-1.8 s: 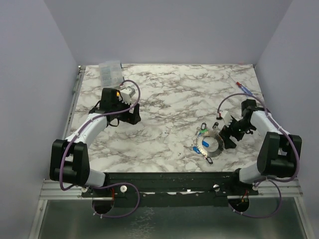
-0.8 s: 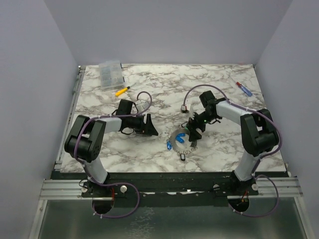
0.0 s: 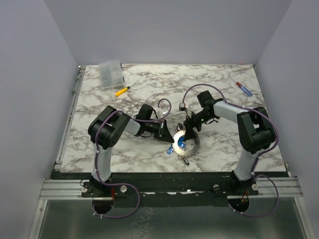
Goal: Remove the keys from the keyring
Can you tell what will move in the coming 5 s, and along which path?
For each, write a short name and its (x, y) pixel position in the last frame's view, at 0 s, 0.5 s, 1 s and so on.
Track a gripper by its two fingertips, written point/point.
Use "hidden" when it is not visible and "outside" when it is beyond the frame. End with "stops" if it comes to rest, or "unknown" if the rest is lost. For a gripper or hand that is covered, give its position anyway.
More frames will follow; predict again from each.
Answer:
large metal keyring with colored key tags: (185, 143) (179, 138) (177, 137) (177, 137) (175, 134) (171, 127) (171, 122) (173, 119) stops
robot's left gripper: (174, 141)/(174, 141) (168, 133)/(168, 133) (167, 135)/(167, 135) (166, 135)/(166, 135) (165, 135)/(167, 130) (148, 112)/(150, 105) (129, 93)/(142, 96) (139, 101)/(151, 109) (159, 109)/(165, 115) (163, 110)/(168, 114) (163, 109)/(167, 111)
robot's right gripper: (184, 140)/(186, 131) (191, 130)/(195, 114) (192, 147)/(193, 131) (185, 143)/(185, 134) (183, 138)/(183, 138) (179, 123)/(179, 123) (181, 122)/(181, 121) (180, 119)/(180, 119) (179, 118)/(179, 118) stops

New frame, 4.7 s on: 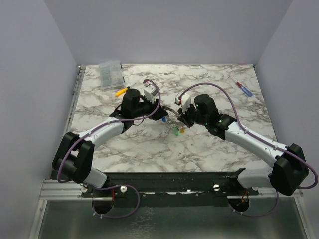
large metal keyring with colored key tags: (173, 118) (173, 118) (173, 118) (172, 117) (175, 114) hidden hidden hidden (166, 98) (170, 115) (166, 123)
robot's left gripper: (163, 109)/(167, 112) (163, 109)/(168, 112) (162, 108)/(169, 112) (164, 107)/(166, 109) (163, 104)/(172, 109) (163, 100)/(172, 104) (161, 94)/(169, 96) (162, 92)/(169, 95) (165, 95)/(166, 95) (162, 107)/(163, 108) (156, 115)/(156, 115)
robot's right gripper: (178, 118)/(178, 118) (178, 118)/(178, 118) (178, 118)/(178, 118) (179, 117)/(179, 117) (180, 115)/(180, 115) (180, 103)/(180, 103) (177, 100)/(177, 100) (177, 100)/(177, 100) (178, 101)/(178, 101) (179, 115)/(179, 115) (175, 131)/(182, 119)

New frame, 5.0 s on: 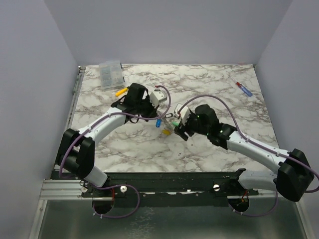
large metal keyring with colored key tags: (166, 122) (159, 130) (162, 134) (163, 132) stops
robot's left gripper: (156, 115)/(157, 115) (152, 116)/(152, 116) (160, 117)/(159, 117) (163, 116)/(163, 117) (162, 119)/(162, 119) (161, 121)/(162, 121) (163, 123)/(163, 123) (163, 124)/(163, 124) (162, 124)/(163, 124) (162, 125)/(162, 125) (164, 126)/(164, 127)
robot's right gripper: (175, 131)/(181, 119) (180, 118)/(185, 109) (176, 119)/(179, 112) (176, 119)/(177, 114) (175, 125)/(177, 118) (170, 123)/(171, 117) (164, 125)/(165, 120) (165, 122)/(165, 120) (163, 123)/(164, 119) (162, 126)/(164, 116) (162, 130)/(163, 121)

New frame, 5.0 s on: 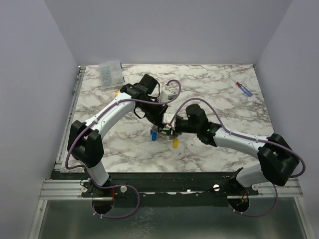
large metal keyring with colored key tags: (164, 132) (164, 127) hidden (165, 89) (171, 85) (172, 88) hidden hidden hidden hidden (159, 98)
robot's left gripper: (164, 127)/(164, 127) (163, 127)/(163, 127) (163, 106)/(169, 114) (155, 95)/(162, 108) (155, 95)/(163, 107) (156, 97)/(163, 107) (157, 97)/(164, 110) (158, 97)/(165, 109) (161, 98)/(165, 105) (165, 104)/(165, 105) (161, 105)/(161, 105)
robot's right gripper: (162, 130)/(163, 122) (164, 120)/(164, 119) (166, 93)/(166, 92) (168, 89)/(168, 88) (167, 85)/(167, 84) (165, 87)/(165, 86) (160, 93)/(161, 92) (158, 95)/(158, 94) (158, 96)/(158, 94) (159, 94)/(160, 92) (163, 93)/(163, 91)

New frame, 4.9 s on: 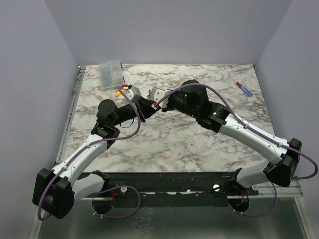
large metal keyring with colored key tags: (159, 98) (159, 99) (161, 100) (162, 99) (161, 99) (161, 99) (163, 100) (166, 111) (165, 119) (163, 121) (162, 127)
robot's left gripper: (163, 105)/(163, 105) (161, 106)/(161, 106) (161, 104)/(165, 111) (162, 100)/(167, 110) (163, 96)/(169, 107) (166, 99)/(169, 103) (165, 103)/(166, 103) (162, 108)/(162, 108) (158, 108)/(158, 109) (155, 106)/(156, 106) (158, 112)/(158, 113)
robot's right gripper: (162, 93)/(163, 91) (163, 93)/(164, 92) (165, 94)/(165, 92) (164, 92)/(165, 90) (164, 94)/(164, 92) (164, 94)/(164, 92) (167, 96)/(168, 94) (167, 107)/(167, 105) (171, 115)/(176, 107) (175, 117)/(179, 108) (173, 117)/(174, 111)

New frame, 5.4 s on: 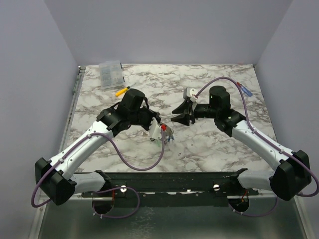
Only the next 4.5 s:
robot's left gripper: (159, 116)/(159, 116) (161, 117)/(160, 117) (162, 115)/(162, 116) (163, 118)/(163, 119) (163, 122)/(162, 122) (163, 120)/(163, 120) (163, 119)/(163, 120) (162, 119)/(162, 120) (160, 122)/(160, 123) (160, 124)/(160, 124)
robot's right gripper: (171, 119)/(172, 113) (171, 124)/(171, 115) (170, 123)/(170, 117) (168, 119)/(168, 115) (167, 125)/(166, 118) (166, 125)/(165, 120) (162, 128)/(162, 124) (161, 126)/(161, 126) (163, 124)/(163, 124) (163, 124)/(163, 124)

